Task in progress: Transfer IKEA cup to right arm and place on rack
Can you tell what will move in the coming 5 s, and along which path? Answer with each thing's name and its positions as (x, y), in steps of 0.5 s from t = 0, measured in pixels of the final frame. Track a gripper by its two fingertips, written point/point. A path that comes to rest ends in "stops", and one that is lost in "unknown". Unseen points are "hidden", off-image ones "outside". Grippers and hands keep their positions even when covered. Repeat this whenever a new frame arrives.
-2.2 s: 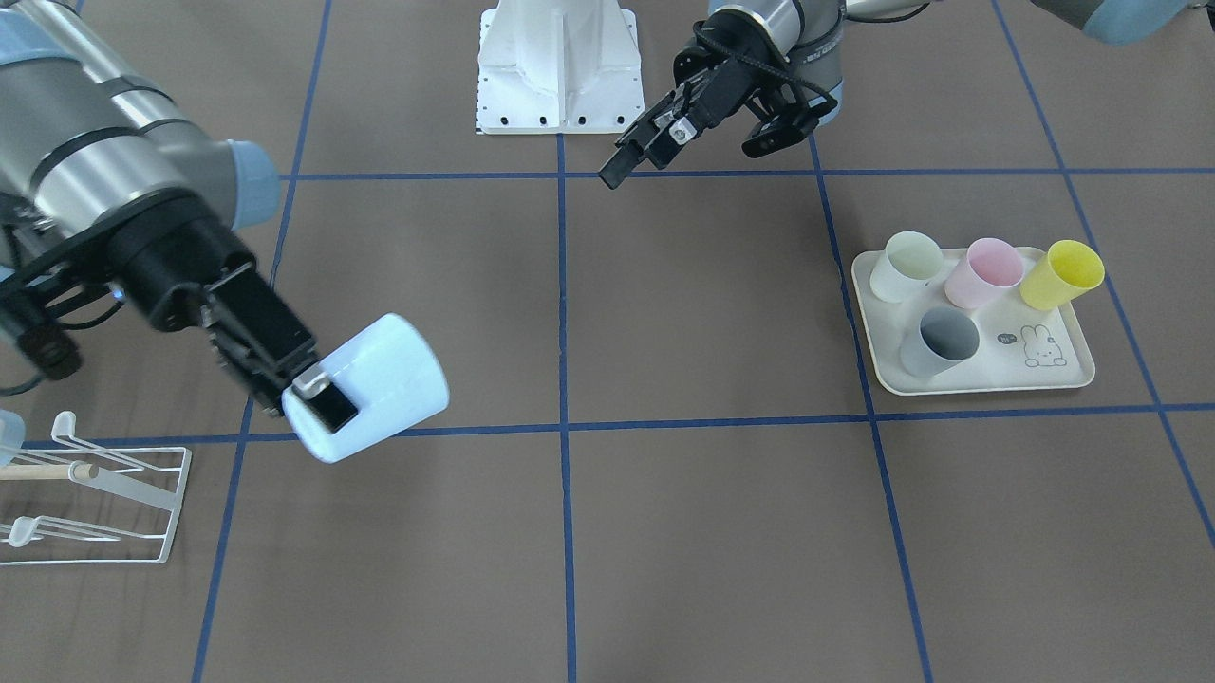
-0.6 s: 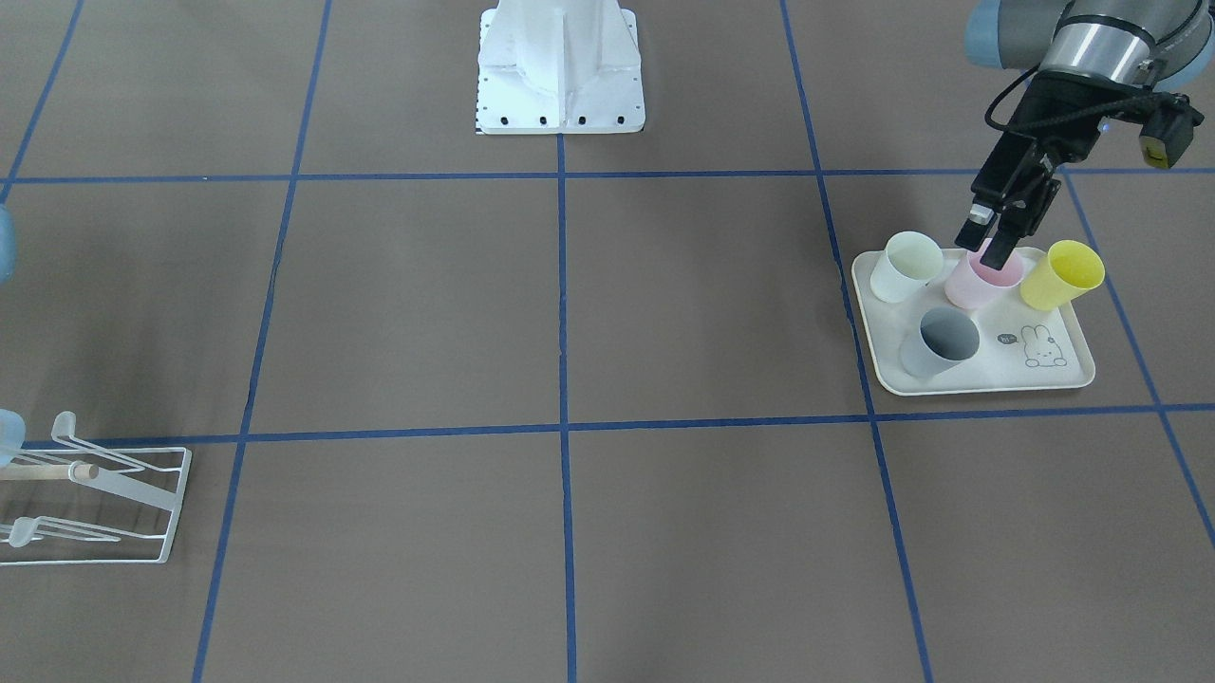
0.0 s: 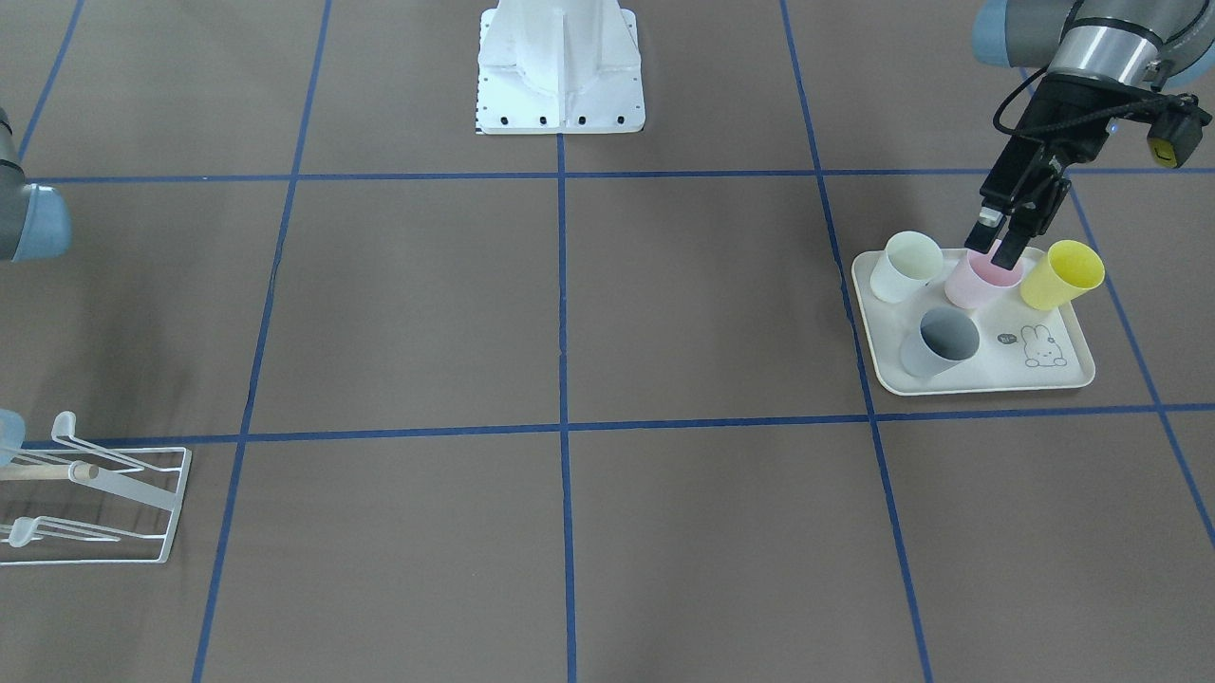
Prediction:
robot's left gripper: (999, 268)/(974, 252) (998, 268)/(973, 253) (997, 268)/(972, 253) (996, 267)/(971, 251) (995, 265)/(970, 249) (994, 265)/(970, 248) (993, 265)/(967, 250) (1007, 267)/(961, 259) (1017, 265)/(954, 260) (1026, 297)/(955, 291) (1021, 335)/(952, 331)

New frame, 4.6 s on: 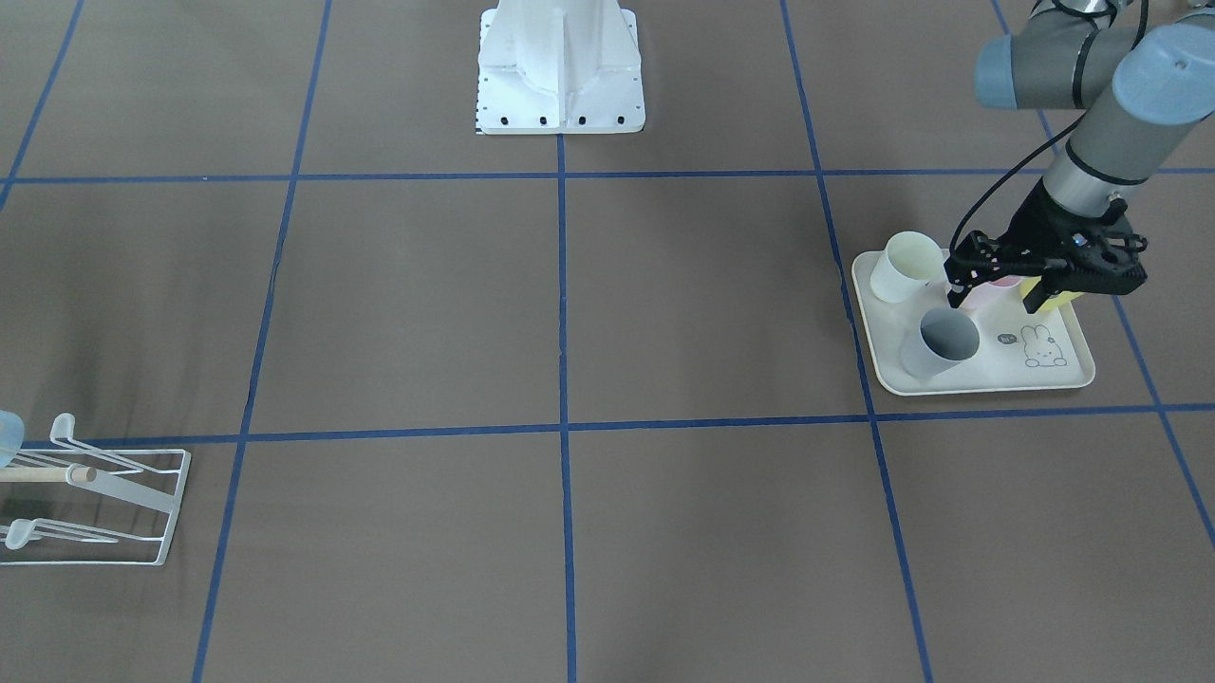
grey cup: (940, 343) (940, 343) (940, 343) (938, 344) (934, 348) (967, 351) (1030, 355) (1025, 368) (946, 393) (873, 360) (802, 302)
robot's left gripper: (1024, 308)/(954, 302) (1020, 337)/(952, 332) (1012, 343)/(953, 339) (995, 349)/(950, 346) (977, 350)/(947, 347) (977, 343)/(975, 343) (1081, 336)/(1079, 336) (1095, 358)/(1093, 359) (973, 376)/(972, 376) (866, 336)/(867, 337) (787, 257)/(789, 257)
robot's right gripper: outside outside outside outside outside outside (7, 455)/outside (99, 426)/(55, 453) (250, 371)/(212, 403) (398, 299)/(365, 338) (493, 226)/(465, 276)

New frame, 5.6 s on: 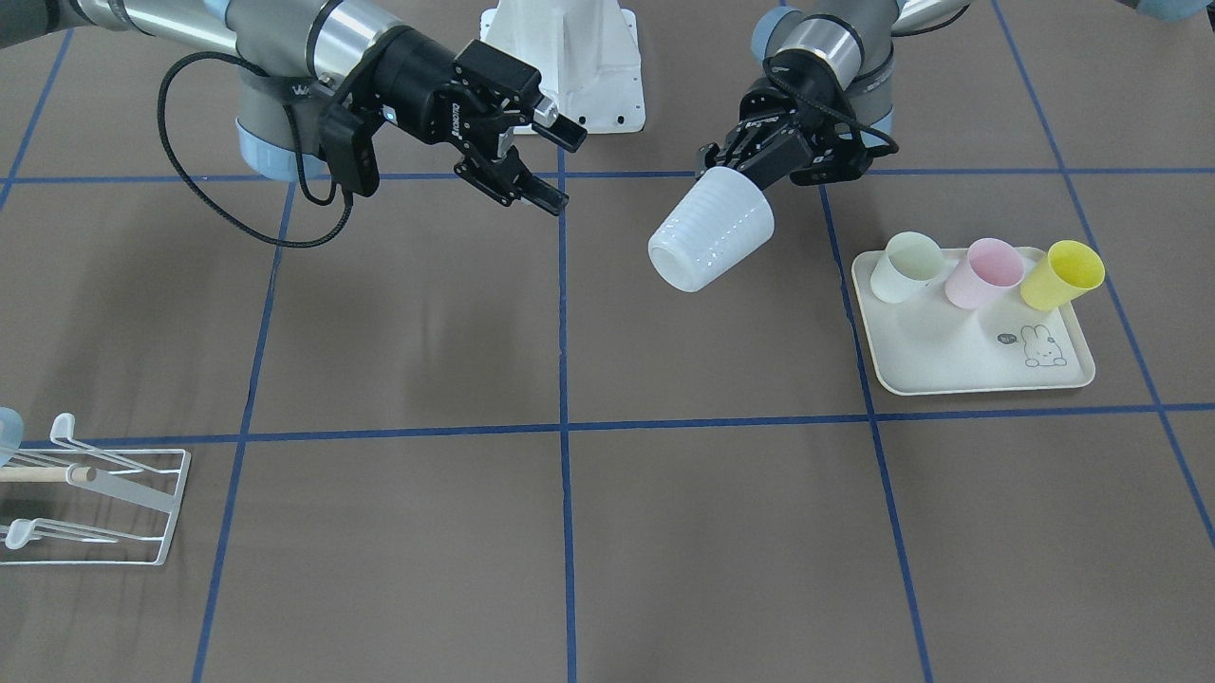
grey cup: (712, 230) (658, 207) (620, 191) (604, 185) (592, 181) (588, 179) (585, 177) (584, 175) (582, 174) (579, 174) (558, 185)
robot's left gripper: (696, 222)/(697, 222) (643, 202)/(645, 202) (613, 186)/(615, 186) (598, 180)/(600, 180) (589, 178)/(590, 177) (588, 177)/(589, 177) (585, 174)/(586, 174) (583, 172)/(584, 172) (579, 169)/(581, 168) (574, 166)/(579, 164) (558, 154)/(590, 131)
robot's right gripper: (583, 147)/(565, 207) (591, 153)/(573, 211) (588, 170)/(568, 226) (590, 169)/(569, 226) (594, 165)/(574, 221) (592, 166)/(572, 223) (589, 170)/(569, 227) (588, 171)/(569, 227) (588, 175)/(568, 230) (590, 192)/(575, 232) (582, 196)/(568, 236)

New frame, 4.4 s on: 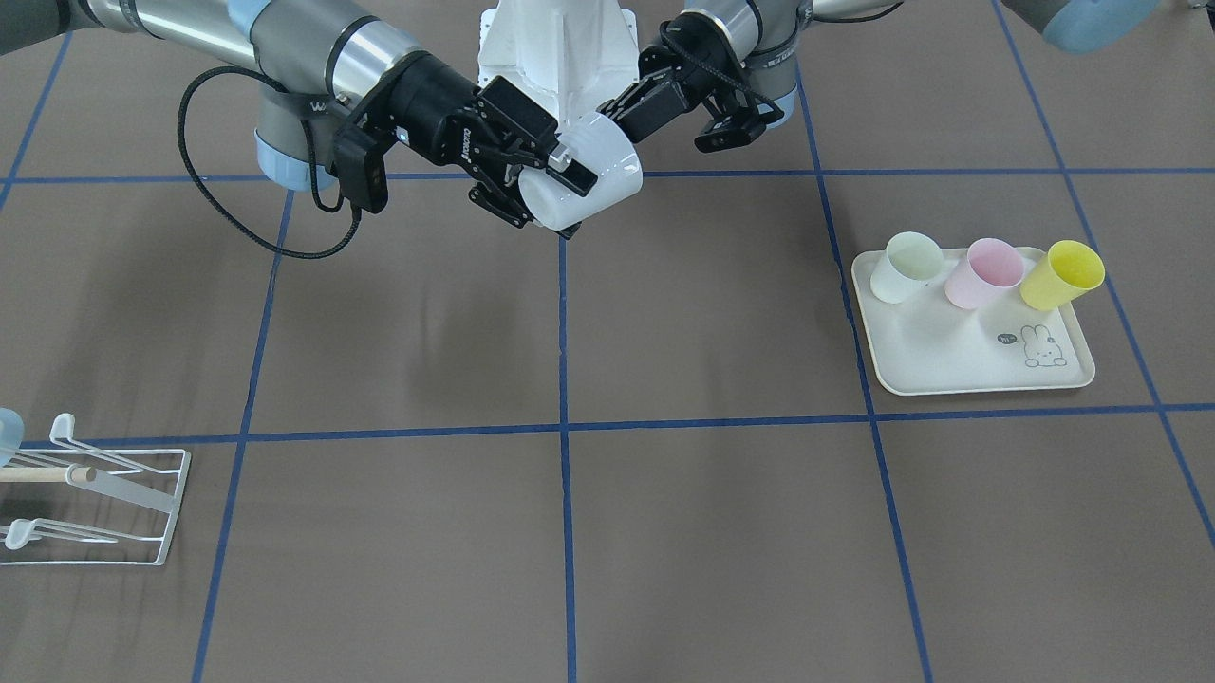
grey cup: (581, 173) (561, 183) (518, 207) (395, 276) (262, 312) (126, 336) (0, 361) (0, 389) (0, 417) (2, 423) (4, 428)
robot's left gripper: (576, 167)/(579, 166) (558, 156)/(587, 135) (560, 148)/(595, 121) (584, 173)/(601, 136) (622, 207)/(609, 173) (682, 193)/(647, 170) (740, 192)/(695, 176) (745, 194)/(700, 179) stops
robot's right gripper: (591, 192)/(576, 231) (584, 195)/(570, 235) (532, 221)/(520, 264) (399, 300)/(382, 336) (237, 349)/(199, 376) (52, 370)/outside outside outside outside outside outside

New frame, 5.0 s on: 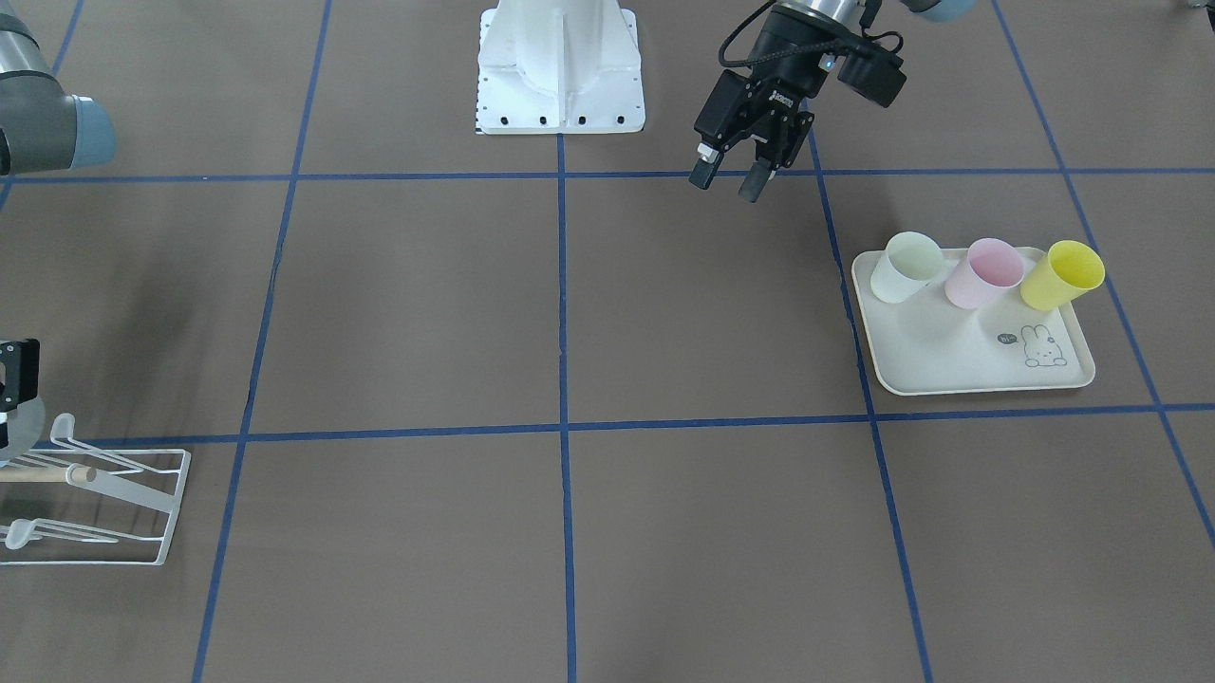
grey cup: (4, 429) (17, 431) (29, 433) stops
robot's left gripper: (745, 200)/(699, 188) (744, 198)/(699, 185) (775, 202)/(723, 190) (913, 213)/(838, 210) (1125, 200)/(1033, 190) outside/(1153, 199) outside/(1145, 236) (1177, 260)/(1107, 242) (1146, 268)/(1081, 247) (1141, 276)/(1076, 255) (1137, 290)/(1078, 268)
robot's right gripper: outside (18, 437)/outside (7, 412)/outside (40, 359)/outside (146, 324)/(69, 363) (310, 288)/(240, 331) (371, 274)/(302, 316) stops

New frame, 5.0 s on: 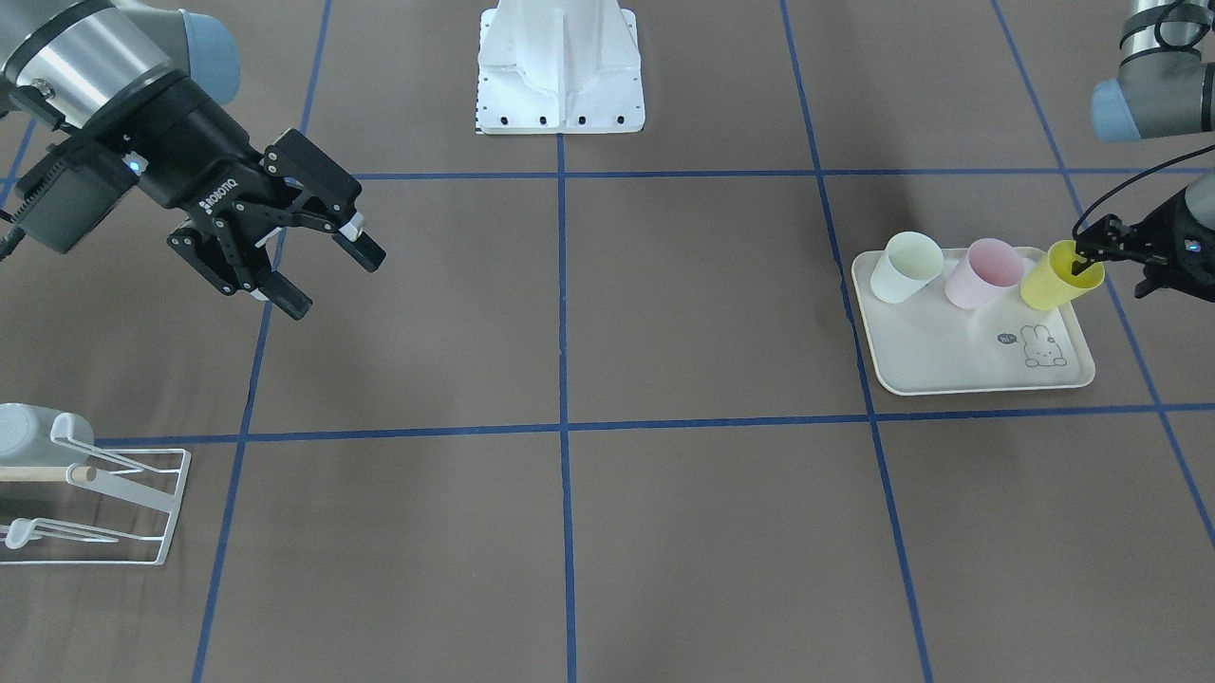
yellow cup: (1061, 275) (1061, 275) (1061, 275) (1061, 275) (1061, 275) (1086, 270) (1115, 263) (1085, 318) (1037, 390) (952, 383) (850, 343)
robot's left gripper: (1136, 290)/(1077, 268) (1129, 288)/(1072, 266) (1109, 275)/(1078, 263) (1109, 275)/(1079, 265) (1108, 277)/(1078, 267) (1089, 272)/(1079, 268) (1129, 257)/(1127, 257) outside (1118, 374)/(1116, 375) (888, 384)/(888, 385) (788, 355)/(788, 355)
robot's right gripper: (378, 267)/(309, 311) (379, 265)/(311, 310) (378, 266)/(310, 310) (379, 266)/(310, 310) (379, 266)/(310, 310) (380, 265)/(311, 310) (379, 264)/(311, 309) (381, 262)/(313, 308) (384, 267)/(315, 312) (439, 265)/(373, 307) (524, 230)/(474, 278)

